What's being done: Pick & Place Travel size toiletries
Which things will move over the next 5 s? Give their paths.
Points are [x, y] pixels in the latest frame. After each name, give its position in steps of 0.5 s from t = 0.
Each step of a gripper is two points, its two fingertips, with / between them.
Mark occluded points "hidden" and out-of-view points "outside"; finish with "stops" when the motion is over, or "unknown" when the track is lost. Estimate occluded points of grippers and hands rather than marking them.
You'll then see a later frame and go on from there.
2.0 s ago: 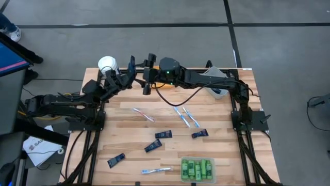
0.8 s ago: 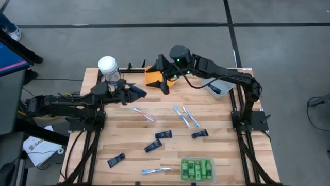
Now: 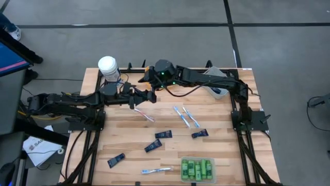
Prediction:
dark blue toiletry tube: [142, 95] [142, 95] [144, 94] [146, 94] [146, 94] [146, 94] [147, 94] [150, 88] [147, 82] [144, 78] [144, 70]
robot's left gripper: [148, 97]/[149, 98] [148, 97]/[148, 98] [148, 99]/[148, 100] [148, 99]/[148, 101] [148, 100]/[149, 101] [149, 101]/[150, 102] [149, 100]/[150, 102] [149, 100]/[150, 103] [148, 97]/[150, 100] [148, 88]/[148, 89] [148, 89]/[148, 89]
robot's right gripper: [138, 93]/[139, 82] [136, 93]/[137, 82] [138, 92]/[140, 82] [140, 88]/[144, 79] [144, 89]/[148, 81] [145, 89]/[147, 85] [145, 89]/[146, 88] [149, 79]/[149, 79] [149, 76]/[149, 76] [143, 71]/[143, 71] [144, 65]/[144, 65]

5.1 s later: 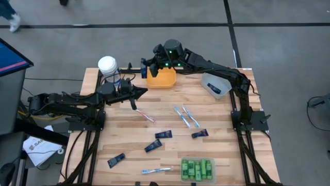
dark blue toiletry tube: [144, 69] [142, 75] [140, 75] [139, 75] [137, 74] [149, 61] [186, 62] [210, 66] [218, 74] [219, 82] [216, 85]
robot's left gripper: [148, 89]/[148, 89] [147, 86]/[147, 86] [145, 83]/[145, 83] [145, 83]/[145, 83] [142, 79]/[142, 79] [142, 79]/[143, 79] [131, 73]/[132, 76] [129, 75]/[130, 77] [129, 75]/[130, 78] [137, 89]/[138, 92] [143, 118]/[143, 123]
robot's right gripper: [144, 64]/[144, 64] [141, 76]/[141, 76] [139, 69]/[139, 69] [138, 74]/[138, 74] [137, 79]/[137, 79] [147, 55]/[147, 55] [189, 60]/[189, 60] [209, 62]/[209, 62] [214, 74]/[214, 74] [218, 80]/[218, 79] [213, 83]/[219, 77]

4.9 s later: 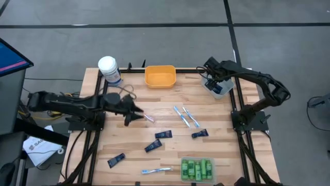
dark blue toiletry tube: [116, 160] [116, 160] [116, 160] [115, 161] [113, 158] [112, 157] [109, 157] [107, 158] [107, 158] [107, 158] [112, 155]
robot's left gripper: [144, 112]/[144, 117] [129, 146]/[130, 150] [122, 160]/[123, 164] [120, 162]/[121, 165] [120, 160]/[121, 164] [113, 155]/[115, 157] [116, 152]/[118, 154] [113, 157]/[114, 158] [108, 158]/[108, 158] [103, 154]/[109, 158] [107, 152]/[113, 155]
robot's right gripper: [213, 83]/[219, 77] [209, 80]/[216, 75] [207, 80]/[213, 74] stops

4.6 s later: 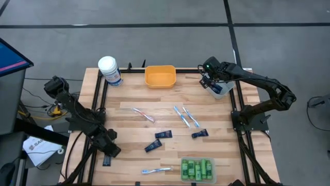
dark blue toiletry tube: [107, 158] [113, 154] [118, 150] [125, 142] [137, 115] [149, 88] [160, 71] [165, 70] [166, 70] [173, 66] [206, 72]
robot's left gripper: [105, 153]/[111, 157] [107, 152]/[114, 155] [111, 152]/[114, 154] [127, 133]/[131, 134] [143, 93]/[145, 93] [152, 73]/[152, 73] [157, 65]/[157, 65] [161, 65]/[160, 64] [161, 65]/[161, 65] [164, 71]/[164, 72] [163, 73]/[164, 75]
robot's right gripper: [206, 79]/[212, 73] [206, 79]/[212, 73] [206, 79]/[212, 73] [201, 82]/[207, 77] [183, 85]/[186, 80] [171, 84]/[173, 75] [170, 84]/[172, 73] [170, 80]/[172, 74] [172, 74]/[172, 74] [181, 64]/[181, 64] [214, 73]/[214, 73]

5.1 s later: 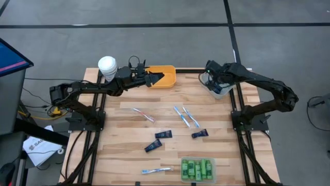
dark blue toiletry tube: [163, 134] [163, 134] [163, 134] [163, 134] [163, 134] [163, 134] [164, 134] [165, 132] [167, 129] [166, 104] [167, 102]
robot's left gripper: [163, 74]/[164, 75] [165, 84]/[165, 87] [159, 118]/[156, 123] [156, 130]/[155, 138] [157, 127]/[157, 136] [157, 130]/[158, 139] [157, 131]/[158, 138] [158, 131]/[159, 136] [160, 128]/[160, 132] [158, 104]/[160, 108] [160, 99]/[162, 103]
robot's right gripper: [218, 77]/[218, 77] [222, 83]/[223, 83] [213, 89]/[221, 84] [208, 91]/[216, 85] [205, 93]/[213, 87] [203, 95]/[211, 89] [201, 98]/[209, 92] [201, 100]/[208, 94] [192, 106]/[198, 98] [174, 103]/[178, 99] [173, 98]/[177, 95]

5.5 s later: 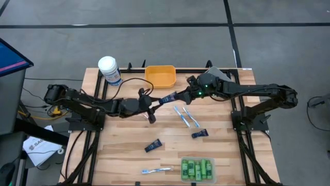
dark blue toiletry tube: [168, 99] [173, 92] [186, 82] [200, 82] [208, 83] hidden hidden hidden hidden hidden hidden
dark blue toiletry tube: [153, 146] [153, 146] [153, 146] [153, 146] [153, 146] [153, 146] [153, 146] [154, 144] [156, 140] [159, 122] [161, 112]
robot's left gripper: [161, 99]/[163, 103] [161, 97]/[163, 102] [158, 101]/[162, 110] [157, 106]/[160, 114] [153, 116]/[155, 124] [149, 130]/[149, 139] [147, 143]/[148, 152] [147, 144]/[149, 153] [149, 142]/[150, 146] [153, 131]/[155, 135] [156, 107]/[158, 111]
robot's right gripper: [174, 97]/[176, 95] [175, 93]/[175, 93] [189, 80]/[189, 80] [216, 76]/[216, 76] [215, 73]/[215, 73] [209, 76]/[216, 69] [209, 78]/[218, 72] [207, 81]/[216, 75] [204, 84]/[212, 77] [184, 97]/[189, 91] [175, 100]/[179, 95]

